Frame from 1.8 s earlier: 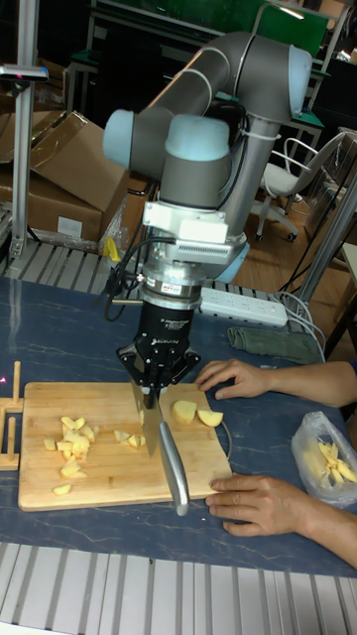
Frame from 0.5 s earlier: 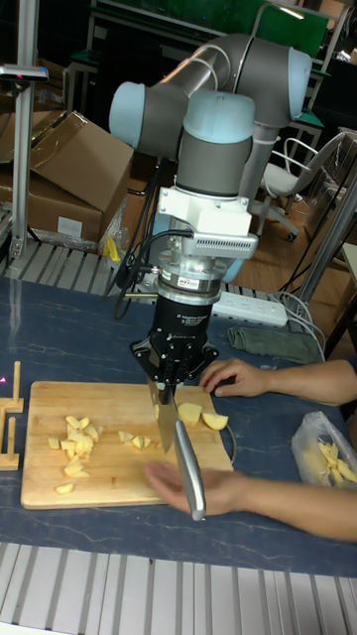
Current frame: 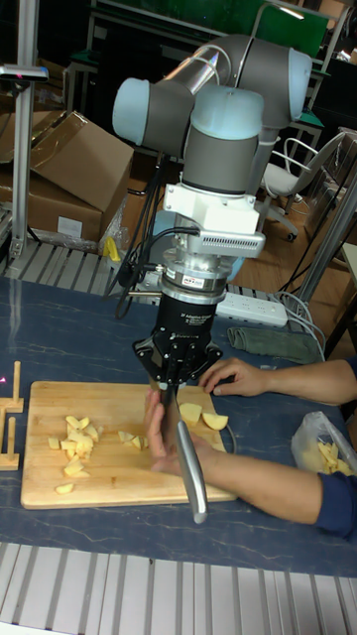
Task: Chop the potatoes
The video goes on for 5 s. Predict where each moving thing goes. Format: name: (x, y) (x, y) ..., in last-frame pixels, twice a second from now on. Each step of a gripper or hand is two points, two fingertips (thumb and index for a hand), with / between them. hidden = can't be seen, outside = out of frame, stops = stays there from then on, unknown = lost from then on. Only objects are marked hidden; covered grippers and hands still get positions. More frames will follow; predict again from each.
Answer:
steel cleaver knife: (176, 435) (177, 435) (179, 434) (183, 431) (188, 429) (186, 429) (183, 431) (180, 431) (178, 430) (176, 429) (176, 426)
half-moon potato piece: (215, 421) (215, 421) (215, 421) (215, 421) (215, 421) hidden hidden hidden hidden (158, 446) (158, 446)
small diced potato pieces: (135, 440) (135, 440) (128, 441) (111, 441) (94, 442) (89, 442) (86, 441) stops
black two-finger gripper: (165, 404)/(169, 405) (165, 404)/(169, 405) (166, 403)/(171, 403) (170, 400)/(175, 401) (174, 397)/(179, 398) (173, 397)/(177, 398) (169, 398)/(174, 399) (167, 399)/(172, 399) (166, 397)/(170, 398) (164, 396)/(169, 396) (164, 394)/(169, 394)
hand on the right: (153, 468)/(158, 406) (152, 475)/(148, 412) (148, 470)/(136, 418) (139, 446)/(120, 422) (129, 423)/(105, 427) (155, 417)/(136, 422) (190, 416)/(179, 416) (209, 415)/(203, 412) (201, 416)/(195, 410) (193, 417)/(186, 408) (199, 423)/(188, 418)

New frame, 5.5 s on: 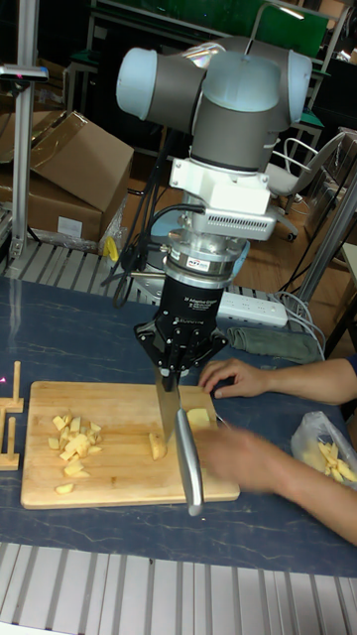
steel cleaver knife: (176, 424) (176, 431) (176, 439) (177, 449) (177, 454) (176, 455) (179, 452) (179, 451) (177, 452) (175, 453) (173, 453)
black two-finger gripper: (166, 391)/(171, 392) (166, 399)/(170, 399) (166, 406)/(170, 407) (168, 417)/(173, 417) (167, 424)/(172, 424) (166, 425)/(171, 425) (169, 422)/(173, 423) (168, 422)/(173, 423) (165, 424)/(170, 425) (162, 426)/(167, 426) (161, 426)/(165, 426)
hand on the right: (215, 432)/(196, 435) (225, 453)/(206, 458) (235, 474)/(216, 482) (237, 477)/(218, 485) stops

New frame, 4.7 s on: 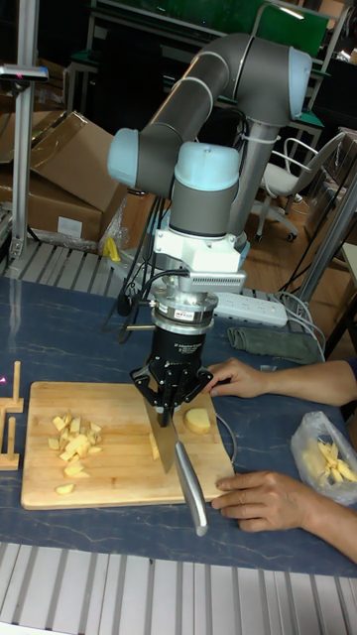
steel cleaver knife: (174, 454) (173, 453) (172, 451) (171, 450) (170, 449) (169, 448) (169, 449) (169, 449) (169, 450) (169, 452) (169, 454)

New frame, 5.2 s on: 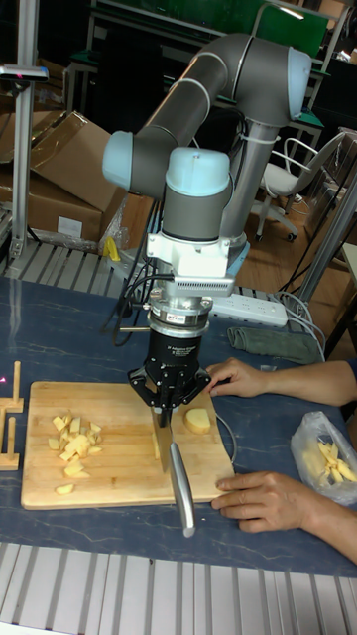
steel cleaver knife: (169, 455) (169, 464) (168, 463) (167, 457) (166, 451) (171, 450) (174, 452) (174, 454) (174, 456) (173, 458) (173, 459)
black two-finger gripper: (161, 427)/(165, 427) (160, 436)/(165, 436) (159, 435)/(164, 436) (158, 429)/(163, 430) (157, 423)/(161, 424) (162, 422)/(166, 423) (166, 423)/(170, 424) (165, 425)/(170, 426) (165, 428)/(169, 428) (164, 430)/(169, 430) (164, 432)/(168, 433)

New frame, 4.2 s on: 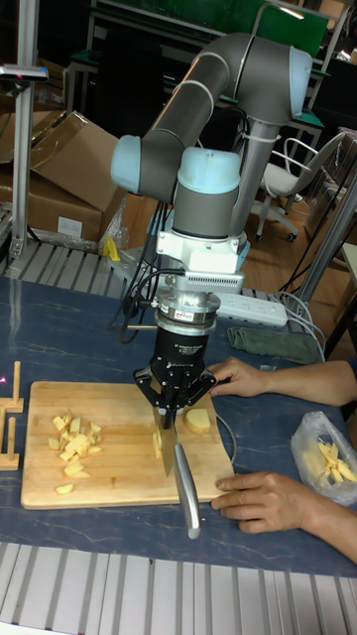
steel cleaver knife: (173, 456) (173, 458) (173, 460) (173, 462) (170, 460) (166, 458) (165, 454) (166, 447) (167, 441) stops
half-moon potato piece: (159, 446) (159, 446) (159, 446) (159, 446) hidden hidden hidden hidden (149, 445) stops
black two-finger gripper: (165, 429)/(169, 429) (164, 431)/(168, 431) (163, 433)/(168, 434) (163, 435)/(167, 436) (159, 433)/(163, 434) (155, 431)/(160, 432) (153, 428)/(157, 428) (153, 421)/(157, 422) (152, 415)/(157, 416) stops

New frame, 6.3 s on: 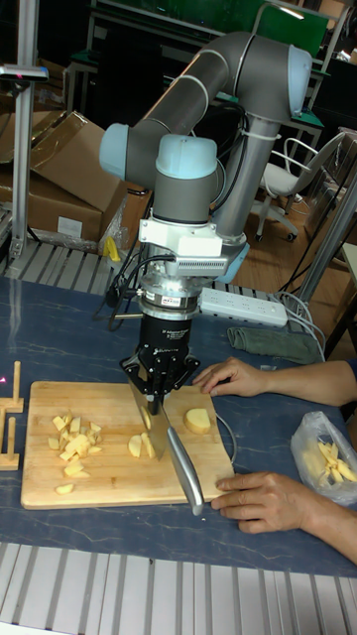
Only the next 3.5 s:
steel cleaver knife: (166, 439) (166, 439) (166, 443) (166, 448) (166, 452) (160, 446) (153, 437) (166, 435)
black two-finger gripper: (152, 415)/(156, 415) (152, 415)/(156, 416) (151, 419)/(156, 420) (151, 424)/(155, 424) (150, 429)/(155, 429) (144, 422)/(149, 423) (137, 412)/(141, 413) (150, 410)/(155, 410)

